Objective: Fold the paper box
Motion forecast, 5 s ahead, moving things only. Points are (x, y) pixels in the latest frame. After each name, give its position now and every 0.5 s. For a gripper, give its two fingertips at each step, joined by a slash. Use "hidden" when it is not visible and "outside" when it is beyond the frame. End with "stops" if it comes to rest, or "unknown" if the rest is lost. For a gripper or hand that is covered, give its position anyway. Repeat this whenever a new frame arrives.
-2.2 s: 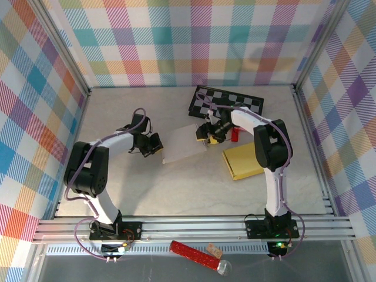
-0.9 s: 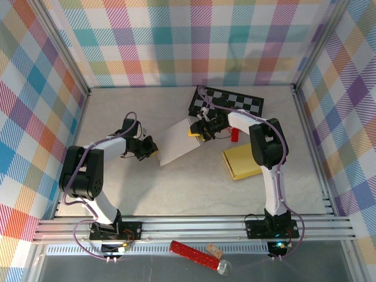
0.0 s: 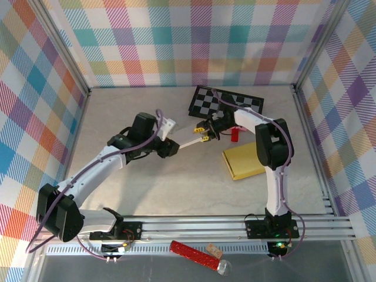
white paper box: (183, 139) (186, 143) (187, 146) (188, 150) stops
robot's left gripper: (172, 142)/(178, 146) (170, 148)/(175, 157) (171, 150)/(175, 159) (174, 153)/(178, 160) (178, 150)/(181, 156) stops
robot's right gripper: (194, 133)/(197, 138) (198, 139)/(201, 144) (199, 142)/(201, 147) (200, 147)/(203, 154) (203, 136)/(208, 147) (213, 133)/(219, 143) (203, 138)/(209, 146) (204, 140)/(207, 143) (204, 139)/(208, 144) (215, 122)/(221, 122) (213, 133)/(219, 130)

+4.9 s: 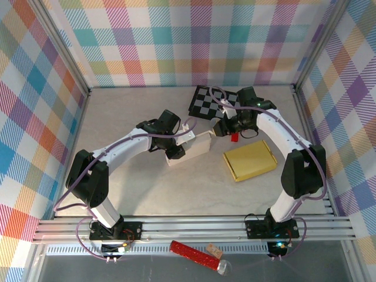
robot's left gripper: (179, 148)/(182, 154) (179, 148)/(182, 154) (179, 148)/(182, 154) (179, 148)/(182, 153) (179, 149)/(181, 154) (179, 148)/(182, 153) (178, 147)/(181, 153) (177, 147)/(181, 152) (174, 145)/(179, 151) (168, 143)/(177, 151) (164, 136)/(177, 145)
robot's right gripper: (214, 133)/(220, 131) (209, 133)/(214, 130) (210, 134)/(213, 132) (210, 132)/(212, 131) (210, 132)/(210, 132) (210, 132)/(210, 132) (209, 133)/(210, 133) (210, 135)/(210, 135) (208, 135)/(209, 135) (207, 137)/(208, 137) (207, 138)/(208, 138)

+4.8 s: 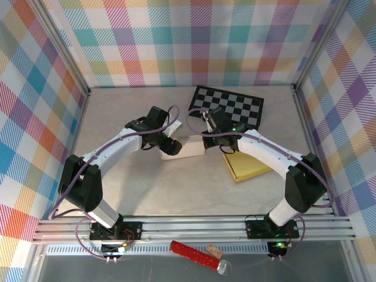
robot's left gripper: (166, 139)/(177, 148) (159, 130)/(174, 138) (150, 141)/(158, 143) (151, 147)/(156, 148) (154, 145)/(157, 145) (155, 145)/(158, 145) (156, 145)/(158, 145) (157, 145)/(157, 145) stops

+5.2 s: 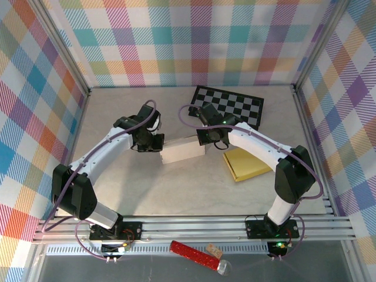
robot's right gripper: (204, 136)/(205, 136) (201, 142)/(210, 141) (205, 136)/(215, 146) (202, 134)/(206, 146) (202, 137)/(205, 144) (203, 139)/(205, 144) (202, 139)/(205, 144) (202, 139)/(205, 144) (202, 140)/(205, 145) (202, 134)/(208, 142) (204, 140)/(208, 146)

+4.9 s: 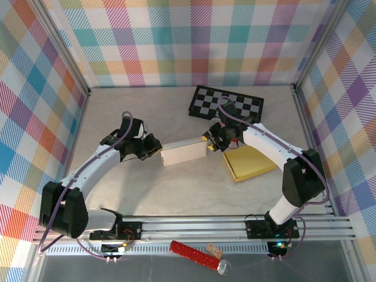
white paper box: (184, 151) (184, 151) (182, 151) (181, 150) (175, 155) (172, 156) stops
robot's left gripper: (159, 149)/(161, 148) (159, 149)/(160, 149) (160, 149)/(160, 149) (157, 153)/(161, 150) (147, 154)/(156, 149) (141, 152)/(150, 148) (135, 146)/(146, 141) (123, 157)/(143, 149) (110, 153)/(131, 144) (114, 158)/(135, 151) (110, 153)/(132, 150)
robot's right gripper: (204, 140)/(208, 146) (202, 134)/(210, 148) (194, 135)/(201, 150) (188, 138)/(193, 148) (185, 146)/(189, 152) (183, 147)/(191, 155) (212, 128)/(230, 139) (259, 148)/(282, 152) (250, 145)/(271, 147) (253, 133)/(273, 135) (250, 136)/(270, 137)

